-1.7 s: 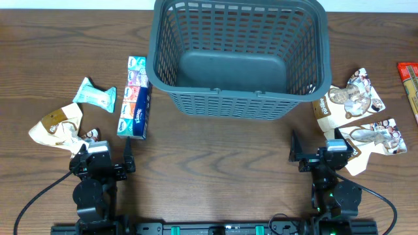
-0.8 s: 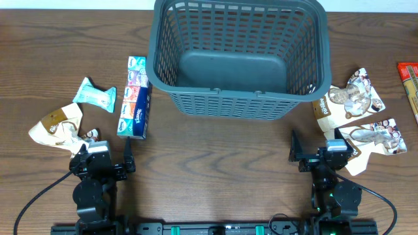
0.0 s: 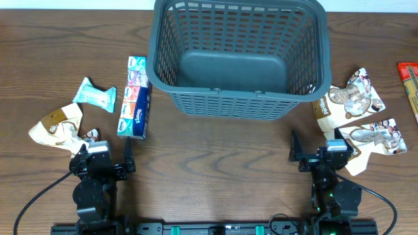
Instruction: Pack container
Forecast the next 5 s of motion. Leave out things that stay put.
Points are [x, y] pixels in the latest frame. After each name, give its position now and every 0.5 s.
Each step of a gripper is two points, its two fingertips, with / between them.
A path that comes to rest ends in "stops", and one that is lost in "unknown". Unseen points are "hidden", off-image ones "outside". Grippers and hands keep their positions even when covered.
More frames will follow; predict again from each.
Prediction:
robot's right gripper: [297, 131]/[332, 129] [330, 125]/[371, 134] outside [412, 101]/outside [412, 105]/outside [417, 106]/outside [404, 110]/outside [376, 129]/[391, 158] [376, 124]/[390, 152] [364, 130]/[377, 158] [361, 133]/[372, 158]

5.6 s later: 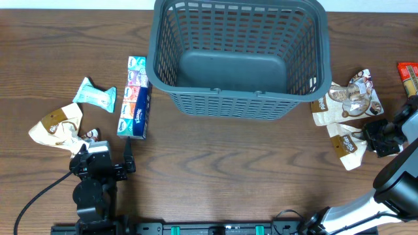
cream and brown snack pouch: [361, 143] [354, 106] [342, 54] [316, 20] [269, 47] [264, 61] [260, 68] [257, 73] stops
robot's right gripper: [365, 143]/[366, 145] [395, 116]/[396, 117] outside [314, 3]/[315, 4] [269, 42]/[270, 42] [269, 60]/[270, 60] [258, 70]/[262, 70] [245, 71]/[275, 70] [255, 26]/[291, 25] outside [394, 31]/[407, 69]

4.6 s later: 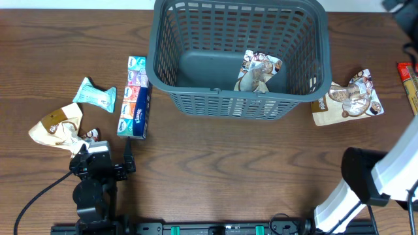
cream and brown snack pouch: [347, 101] [347, 101] [347, 101] [347, 101] [347, 101] [346, 101] [345, 104] [346, 103] [336, 88] [300, 57] [266, 37]
robot's right gripper: outside [387, 38]/[398, 74] [362, 60]/[371, 90] [345, 78]/[357, 104] [339, 80]/[350, 106] [339, 81]/[348, 108] [337, 89]/[346, 113] [341, 102]/[341, 103] [388, 47]/[389, 48] outside [259, 31]/[260, 32]

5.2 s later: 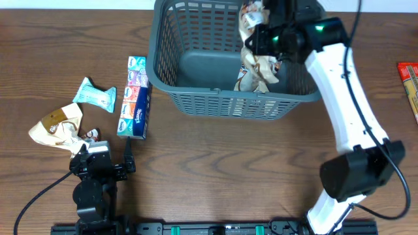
cream and brown snack pouch: [256, 47] [251, 63] [249, 69] [246, 71] stops
robot's right gripper: [251, 45]/[252, 45] [246, 70]/[247, 70] [239, 75]/[253, 74] [237, 53]/[261, 51] outside outside outside [414, 41]/outside [394, 54]/outside outside outside

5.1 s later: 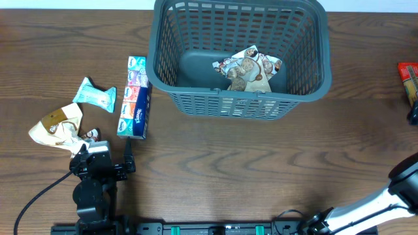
red and yellow spaghetti packet: [415, 99] [415, 99] [415, 99] [415, 99] [415, 99] [415, 99] [415, 99] [415, 99] [415, 99] [416, 98] [411, 87]
robot's right gripper: [414, 119]/outside outside outside outside outside outside [406, 104]/outside [414, 109]/outside [417, 118]/outside outside outside

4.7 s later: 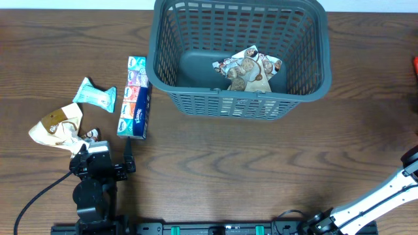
cream and brown snack pouch: [257, 73] [257, 73] [257, 73] [257, 73] [257, 73] [257, 73] [261, 73] [264, 72] stops
red and yellow spaghetti packet: [417, 97] [406, 81] [396, 18] [344, 7] [268, 20] [234, 31] [230, 48] [225, 64] [222, 77] stops
robot's right gripper: outside [402, 92]/[403, 93] [398, 14]/[400, 14] outside [270, 18]/[271, 17] [243, 45]/[244, 45] [244, 67]/[245, 67] [238, 77]/[256, 62] [242, 21]/[267, 1] outside outside

